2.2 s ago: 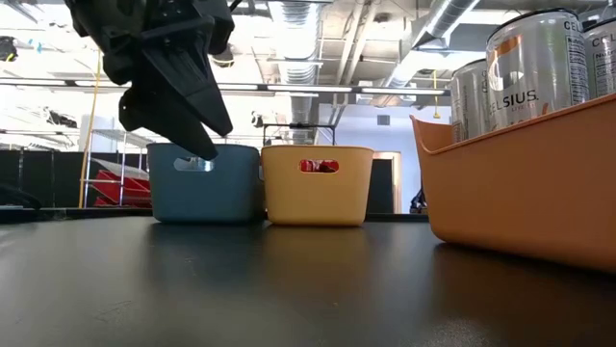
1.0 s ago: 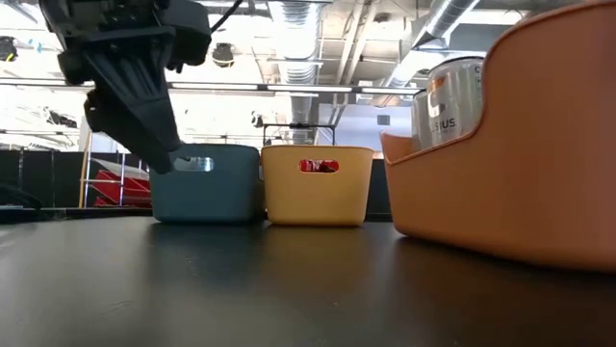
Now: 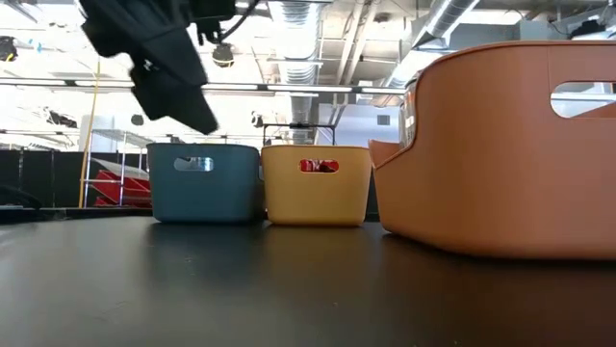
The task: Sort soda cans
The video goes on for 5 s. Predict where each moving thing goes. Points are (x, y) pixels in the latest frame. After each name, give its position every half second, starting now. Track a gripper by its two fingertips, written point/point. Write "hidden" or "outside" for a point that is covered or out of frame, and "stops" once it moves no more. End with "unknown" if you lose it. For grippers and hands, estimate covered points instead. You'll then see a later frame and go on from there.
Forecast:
left gripper: (212, 132)/(203, 83) (270, 154)/(270, 118) (327, 176)/(337, 153) (348, 191)/(357, 171) (369, 185)/(378, 164) (378, 170)/(387, 148) (384, 153)/(392, 129) (390, 136)/(397, 109) (379, 102)/(386, 83) (369, 68)/(375, 56) (358, 35)/(364, 30)
right gripper: outside outside (608, 125)/(614, 120) (587, 146)/(607, 146) (567, 157)/(587, 157) (569, 159)/(587, 159) (577, 160)/(593, 160) (584, 160)/(599, 160) outside outside outside

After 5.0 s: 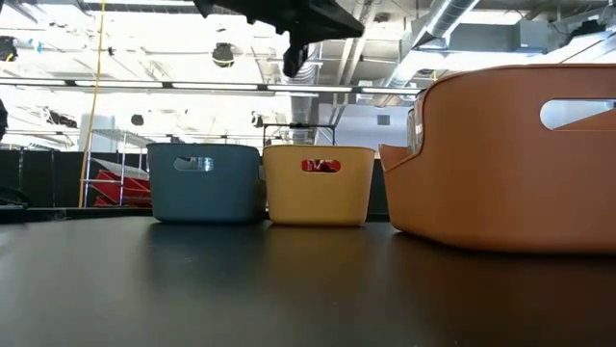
orange plastic bin with silver cans: (508, 162) (506, 161) (504, 162) (500, 164) (492, 168) (479, 172) (469, 174) (457, 177) (441, 183) (429, 185) (424, 186)
left gripper: (358, 35)/(364, 30) (312, 24)/(316, 21) (268, 10)/(273, 6) (257, 21)/(262, 15) (256, 24)/(259, 18) (255, 25)/(259, 19) (255, 26)/(259, 20) (255, 29)/(259, 23) (255, 31)/(259, 27) (253, 36)/(258, 32) (251, 42)/(256, 38)
right gripper: outside outside outside (591, 172)/(587, 164) (550, 186)/(549, 177) (530, 199)/(527, 190) (528, 206)/(525, 197) (519, 204)/(516, 196) (485, 209)/(482, 203) (460, 211)/(456, 205) (454, 214)/(450, 208)

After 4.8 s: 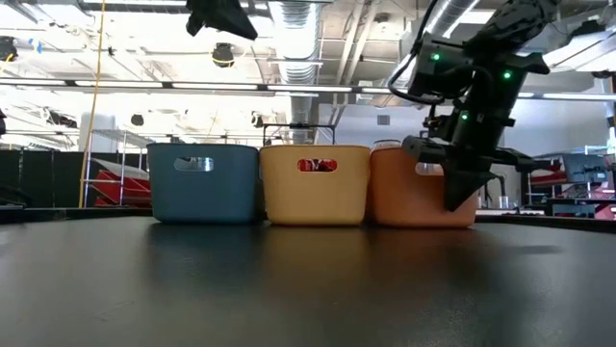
left gripper: (252, 40)/(257, 36) (250, 46)/(254, 41) outside outside outside outside (169, 23)/(171, 18) (162, 34)/(164, 29) (156, 44)/(158, 40) (141, 46)/(143, 41) (155, 76)/(156, 71)
right gripper: (450, 211)/(447, 205) (460, 218)/(454, 213) outside outside outside outside outside outside (526, 10)/(528, 13) (495, 53)/(498, 57) (488, 59)/(491, 63)

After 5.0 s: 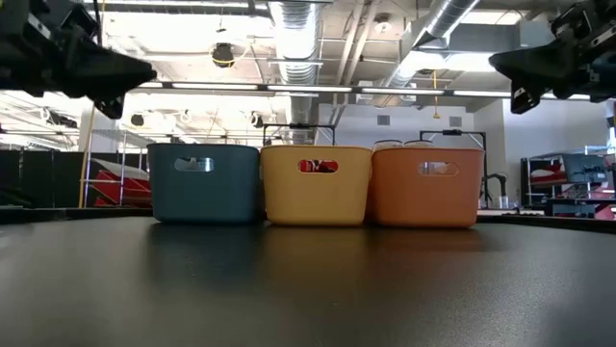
left gripper: (155, 76)/(156, 71) (150, 69)/(152, 64) (135, 73)/(137, 68) (133, 69)/(135, 64) (133, 67)/(135, 63) (126, 70)/(128, 66) (127, 74)/(129, 69) (129, 78)/(131, 73) stops
right gripper: (488, 59)/(491, 63) (485, 62)/(486, 65) (483, 61)/(484, 65) (484, 63)/(486, 67) (476, 73)/(478, 77) (476, 88)/(478, 92) stops

